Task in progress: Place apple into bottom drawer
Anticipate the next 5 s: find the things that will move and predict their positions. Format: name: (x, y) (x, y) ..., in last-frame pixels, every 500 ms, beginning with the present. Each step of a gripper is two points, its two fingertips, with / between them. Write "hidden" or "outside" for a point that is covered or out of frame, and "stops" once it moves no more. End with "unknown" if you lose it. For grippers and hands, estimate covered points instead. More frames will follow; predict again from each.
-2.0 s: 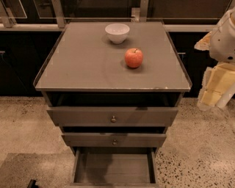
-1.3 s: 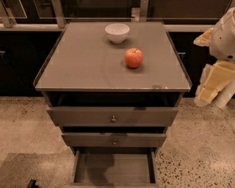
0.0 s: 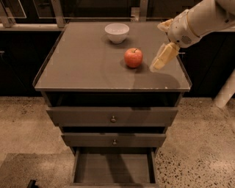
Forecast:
red apple: (134, 58) (134, 58) (134, 58) (134, 58) (134, 58) (133, 58) (133, 57) (137, 54) (140, 52) (143, 45) (139, 47)
robot gripper: (153, 69)/(159, 26) (148, 67)/(155, 28) (141, 65)/(149, 31) (137, 66)/(145, 36) (134, 69)/(142, 42) (130, 69)/(138, 46) (128, 65)/(136, 49) (131, 63)/(139, 47) (134, 62)/(142, 45) (135, 56)/(145, 37) (128, 58)/(144, 39)

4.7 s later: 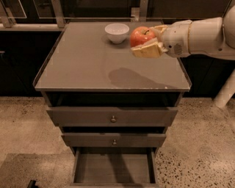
red apple: (143, 39) (137, 51) (133, 60) (131, 75) (131, 106) (128, 130) (128, 136) (126, 141) (123, 153) (120, 165) (119, 166)
robot gripper: (133, 52)/(146, 30) (126, 62)/(142, 43) (122, 70)/(139, 52) (120, 85)/(137, 68) (120, 113)/(138, 100) (118, 136)/(135, 127) (117, 141)/(134, 134) (116, 146)/(131, 139) (114, 156)/(126, 150) (112, 166)/(122, 161) (112, 166)/(121, 162)

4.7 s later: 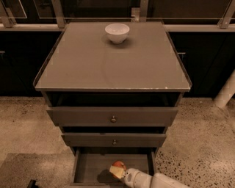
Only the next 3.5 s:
red apple: (119, 169) (120, 164) (121, 159) (120, 155) (121, 159) (123, 163) stops
robot gripper: (111, 169)/(120, 165) (113, 164)/(121, 160) (114, 159)/(122, 156) (114, 154)/(121, 152) (115, 157)/(122, 156) (117, 162)/(123, 161) stops

